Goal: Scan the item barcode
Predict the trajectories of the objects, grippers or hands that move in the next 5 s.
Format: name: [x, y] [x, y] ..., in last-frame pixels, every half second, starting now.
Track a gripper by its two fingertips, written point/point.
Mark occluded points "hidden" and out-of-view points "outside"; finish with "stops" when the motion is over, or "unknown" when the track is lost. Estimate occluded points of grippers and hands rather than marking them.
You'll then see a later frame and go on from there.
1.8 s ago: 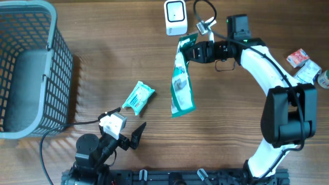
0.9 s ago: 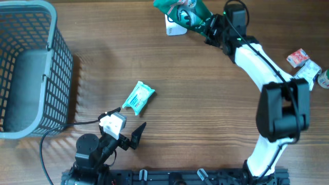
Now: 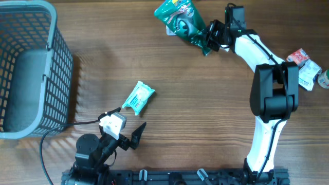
green glove package: [183, 23] [183, 21] [191, 21] [231, 40] [282, 59] [293, 72] [301, 82] stops
small teal wipes packet: [139, 98] [139, 98] [139, 98] [139, 98] [139, 98] [139, 98] [139, 98] [140, 99] [146, 101] [147, 95] [151, 83]
robot's right gripper: [200, 35]/[200, 36] [201, 30]/[201, 31] [203, 33]/[203, 34] [251, 46]/[251, 47] outside/[328, 90] [244, 36]/[254, 60] [138, 87]/[155, 101] [133, 89]/[149, 103] [152, 102]/[152, 102] [154, 93]/[154, 93] [155, 80]/[155, 80]

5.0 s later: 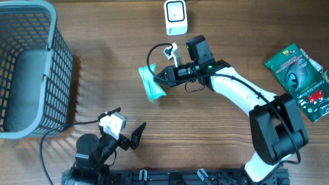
small teal wipes packet: [151, 83] [160, 86] [161, 90] [160, 91] [162, 89] [158, 81] [174, 64] [177, 40] [175, 23] [192, 26] [243, 45]
robot's right gripper: [155, 80]/[155, 80] [164, 87]/[181, 76] [161, 92]/[173, 79] [163, 95]/[166, 92] [162, 92]/[165, 97] [154, 80]/[156, 85] [174, 61]/[175, 65] [172, 28]/[172, 33] [177, 16]/[178, 20] [168, 16]/[169, 20] [225, 41]/[227, 46]

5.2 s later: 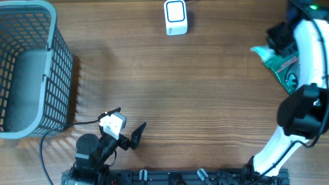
small teal wipes packet: [264, 53] [320, 60] [321, 54] stops
robot's left gripper: [124, 110]/[145, 123] [124, 110]/[145, 123] [124, 110]/[145, 123] [124, 110]/[145, 123] [124, 110]/[145, 123] [124, 110]/[145, 123] [124, 110]/[145, 123] [124, 110]/[145, 123] [124, 110]/[145, 123] [124, 110]/[145, 123] [110, 98]/[136, 108]
robot's right gripper: [273, 47]/[276, 52] outside [317, 0]/outside [300, 124]/outside [279, 144]/[321, 151] [272, 119]/[311, 113] [248, 95]/[281, 86] [237, 93]/[264, 89] [233, 96]/[259, 93] stops

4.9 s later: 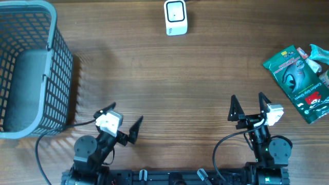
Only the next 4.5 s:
robot's left gripper: [118, 104]/[141, 116] [95, 97]/[122, 100] [90, 98]/[116, 98] stops

